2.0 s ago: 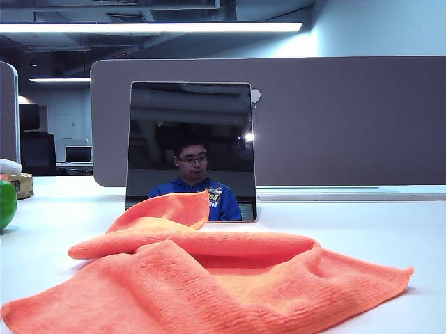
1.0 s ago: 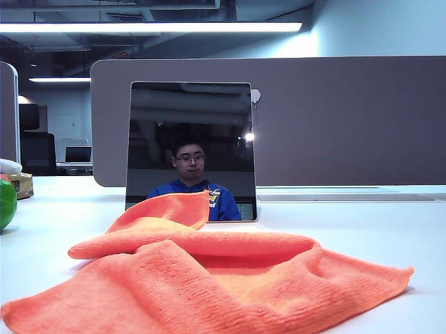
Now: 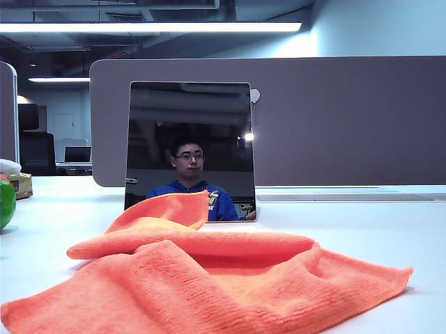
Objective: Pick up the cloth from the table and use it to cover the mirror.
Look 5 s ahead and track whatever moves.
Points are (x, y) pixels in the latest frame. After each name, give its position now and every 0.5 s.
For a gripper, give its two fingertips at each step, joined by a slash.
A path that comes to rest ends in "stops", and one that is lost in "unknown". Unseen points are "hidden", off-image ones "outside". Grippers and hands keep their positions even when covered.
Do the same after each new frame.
robot's left gripper: outside (34, 100)/(34, 100) (104, 65)/(104, 65) (105, 46)/(112, 35) (102, 75)/(109, 65) (102, 75)/(109, 65) (103, 76)/(109, 65) (99, 91)/(106, 80) (64, 159)/(73, 152) stops
robot's right gripper: outside (420, 43)/(421, 43) (360, 97)/(364, 100) (350, 127)/(363, 134) (376, 177)/(391, 188) (385, 203)/(409, 225) (362, 207)/(387, 220) (363, 240)/(389, 249) (367, 242)/(393, 250) (379, 269)/(405, 275) (389, 274)/(391, 275)

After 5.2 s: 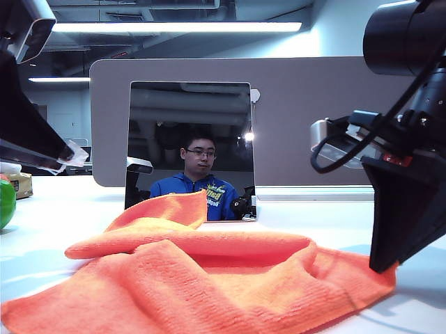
orange cloth: (194, 273) (187, 269) (187, 269) (187, 269) (187, 269) (187, 269) (187, 269) (187, 267) (191, 250) (194, 213) (191, 167)
robot's left gripper: (64, 159)/(73, 152) (57, 170)/(66, 162) (80, 215)/(94, 211) (93, 219)/(101, 218) (100, 213)/(108, 210) (91, 224)/(111, 215) (92, 229)/(111, 219) (114, 225)/(115, 225) (139, 164)/(140, 164) (144, 107)/(144, 107) (127, 58)/(127, 58)
robot's right gripper: (381, 270)/(383, 270) (355, 252)/(356, 253) (355, 252)/(356, 253) (354, 252)/(356, 253) (354, 252)/(356, 253) (354, 252)/(355, 252) (353, 251)/(354, 252) (352, 251)/(354, 251) (321, 224)/(323, 225) (279, 161)/(280, 162) (282, 87)/(283, 87)

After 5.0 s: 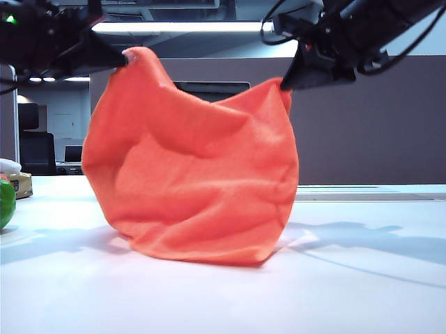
orange cloth: (191, 167) (196, 143) (189, 139) (185, 136) (186, 132) (172, 145) (183, 145) (188, 144) (189, 144) (189, 148) (187, 148)
robot's left gripper: (127, 59)/(127, 59) (122, 46)/(122, 46) (109, 48)/(109, 48) (111, 53)/(111, 53) (109, 60)/(110, 60) (107, 77)/(107, 77) (117, 71)/(117, 71) (128, 72)/(128, 72) (130, 78)/(130, 78) (125, 89)/(125, 89) (122, 101)/(122, 101)
robot's right gripper: (282, 88)/(283, 88) (284, 51)/(285, 51) (270, 42)/(272, 42) (267, 46)/(268, 46) (269, 48)/(270, 48) (261, 76)/(261, 76) (269, 72)/(270, 72) (276, 73)/(277, 73) (271, 72)/(272, 73) (269, 102)/(270, 102) (271, 114)/(272, 114)

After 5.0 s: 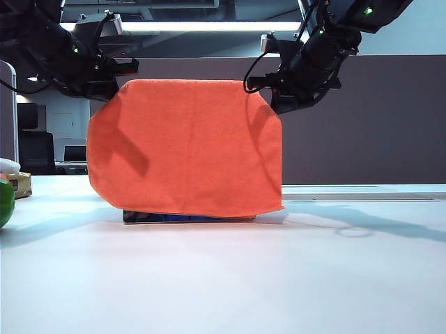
robot's left gripper: (122, 101)/(122, 101) (114, 115)/(122, 115) (114, 116)/(122, 116) (113, 123)/(121, 123) (77, 129)/(83, 131) (67, 81)/(67, 81) (62, 58)/(62, 58) (37, 55)/(37, 55) (7, 33)/(7, 33) outside outside
robot's right gripper: (271, 114)/(272, 114) (272, 133)/(280, 133) (269, 138)/(286, 137) (276, 153)/(295, 152) (297, 155)/(314, 152) (323, 124)/(324, 124) (337, 66)/(338, 66) (352, 66)/(353, 66) (356, 55)/(357, 55) (426, 36)/(427, 36) outside

